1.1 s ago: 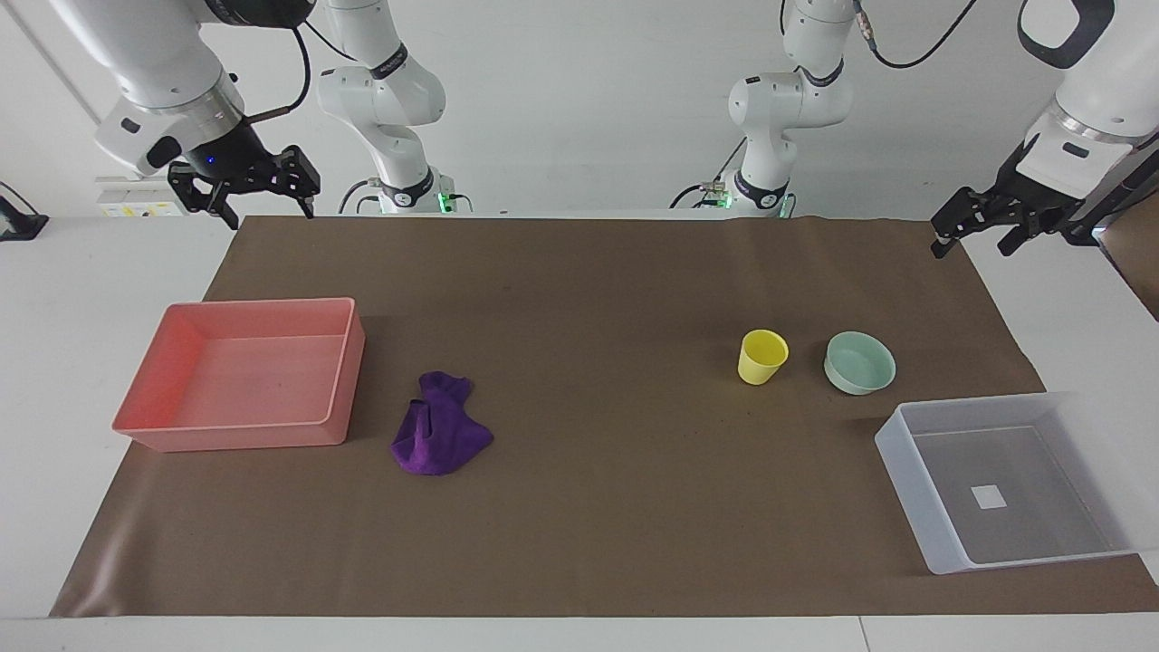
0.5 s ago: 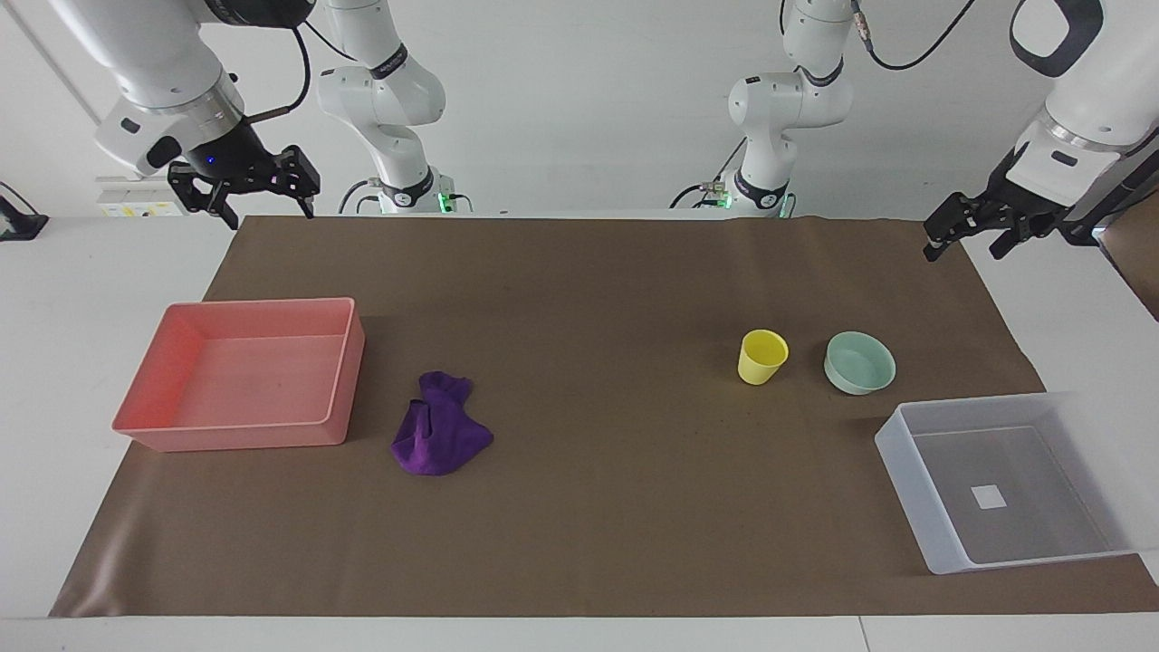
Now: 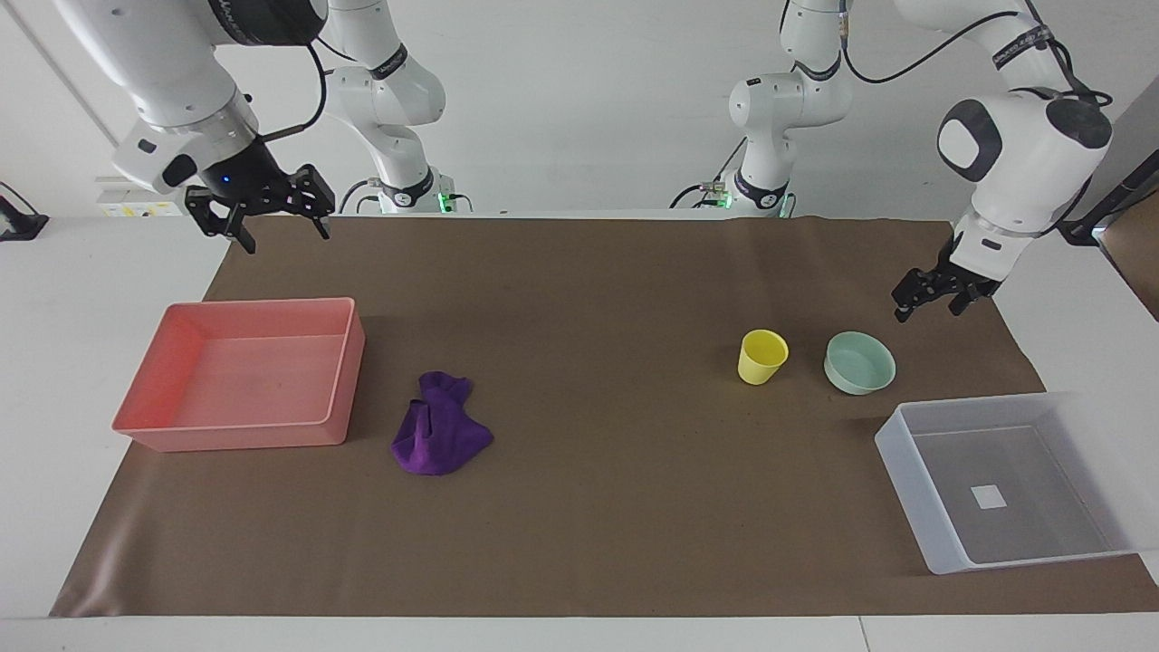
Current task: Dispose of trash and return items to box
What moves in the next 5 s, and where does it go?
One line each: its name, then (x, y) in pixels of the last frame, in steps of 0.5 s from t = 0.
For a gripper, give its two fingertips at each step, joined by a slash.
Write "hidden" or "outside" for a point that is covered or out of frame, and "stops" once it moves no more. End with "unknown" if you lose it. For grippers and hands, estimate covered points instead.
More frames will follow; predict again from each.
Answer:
purple cloth: (440, 427) (440, 427) (440, 427) (439, 427) (415, 407) (329, 365) (257, 351) (268, 364) (280, 374) stops
green bowl: (860, 362) (860, 362) (863, 360) (889, 348) (958, 390) (1002, 483) (998, 493) stops
yellow cup: (762, 357) (762, 357) (762, 357) (762, 357) (762, 357) (762, 357) (762, 357) (762, 357) (762, 357) (773, 358) (863, 377)
robot's left gripper: (903, 320)/(953, 313) (874, 366)/(917, 358) (885, 369)/(895, 367) (925, 326)/(926, 326) (1000, 387)/(1002, 386) (1033, 478)/(1034, 478) (1036, 463)/(1073, 448) (861, 348)/(915, 339) (763, 352)/(809, 348) (779, 359)/(786, 358) (883, 356)/(885, 355)
robot's right gripper: (255, 247)/(323, 235) (344, 367)/(405, 351) (390, 433)/(442, 417) (417, 432)/(435, 427) (410, 403)/(414, 402) (319, 345)/(324, 344) (231, 332)/(236, 331) (257, 358)/(262, 358) (247, 365)/(276, 361) (216, 330)/(279, 319) (243, 287)/(310, 280)

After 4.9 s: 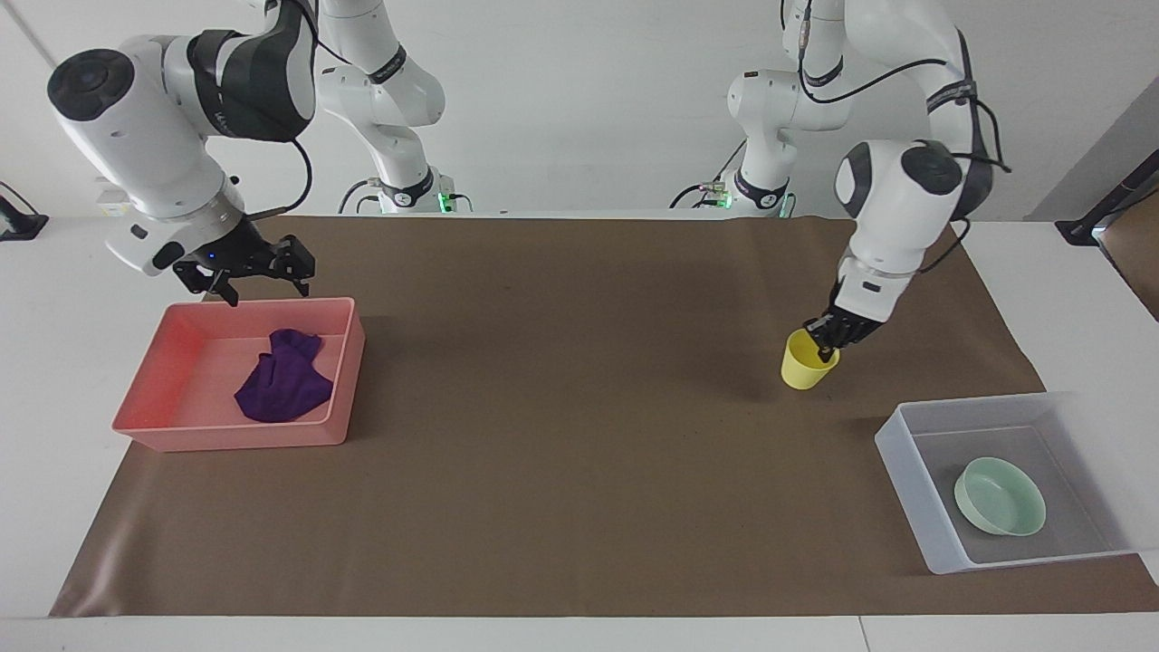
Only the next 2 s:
yellow cup: (808, 360) (1014, 424) (1002, 484) stops
robot's left gripper: (829, 359)/(831, 359) (1031, 419)/(1033, 418) (1010, 485)/(1020, 480) (985, 457)/(1028, 439) (924, 360)/(975, 350)
robot's right gripper: (237, 299)/(302, 291) (237, 247)/(306, 240) (244, 234)/(312, 228) stops

